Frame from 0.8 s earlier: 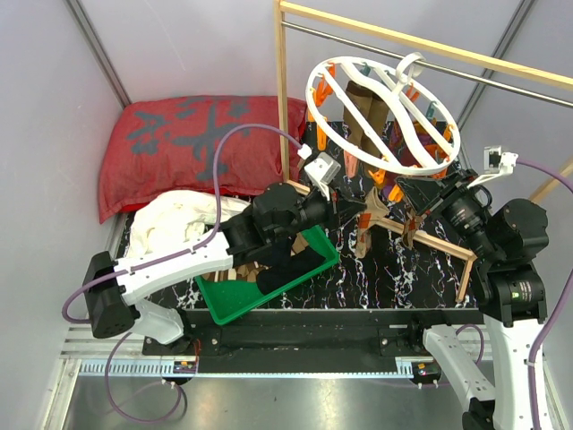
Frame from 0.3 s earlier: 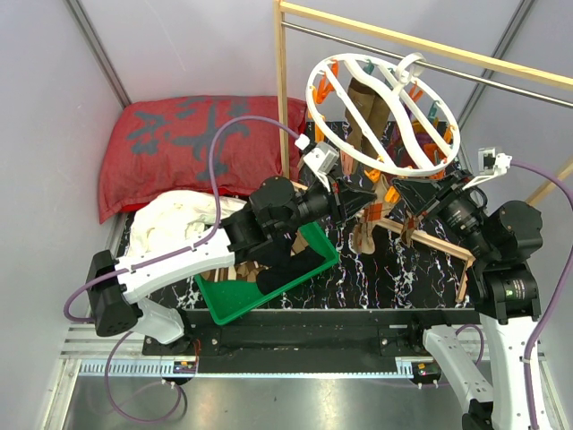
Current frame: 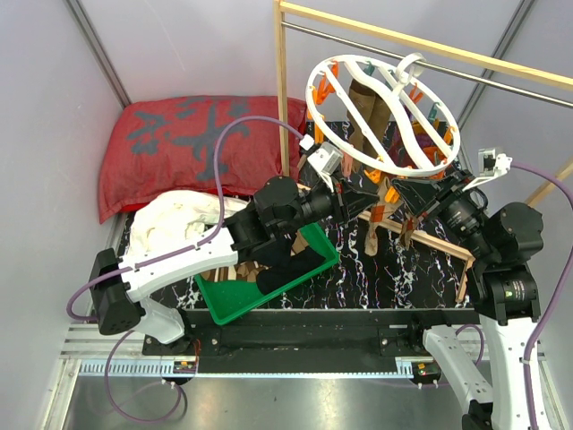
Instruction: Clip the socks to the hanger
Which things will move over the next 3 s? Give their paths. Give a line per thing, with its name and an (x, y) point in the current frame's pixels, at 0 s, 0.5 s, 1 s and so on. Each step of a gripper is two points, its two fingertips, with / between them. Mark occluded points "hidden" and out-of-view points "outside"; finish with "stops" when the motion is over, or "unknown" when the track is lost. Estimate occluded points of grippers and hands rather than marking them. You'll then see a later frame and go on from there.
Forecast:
brown and orange argyle sock: (378, 215) (379, 218) (375, 222) (374, 224) (388, 222) (405, 219) (406, 216)
orange hanger clip: (393, 193) (394, 193) (392, 193) (391, 189) (402, 185) (416, 185) (422, 185)
robot's left gripper: (378, 196)/(378, 196) (379, 202)/(379, 202) (382, 199)/(382, 199) (383, 199)/(383, 199) (364, 189)/(386, 211) (225, 199)/(257, 205) (148, 233)/(177, 229)
robot's right gripper: (396, 179)/(399, 178) (398, 179)/(401, 178) (395, 180)/(398, 179) (384, 188)/(397, 180) (394, 205)/(422, 190) (459, 242)/(501, 243) (464, 256)/(507, 261)

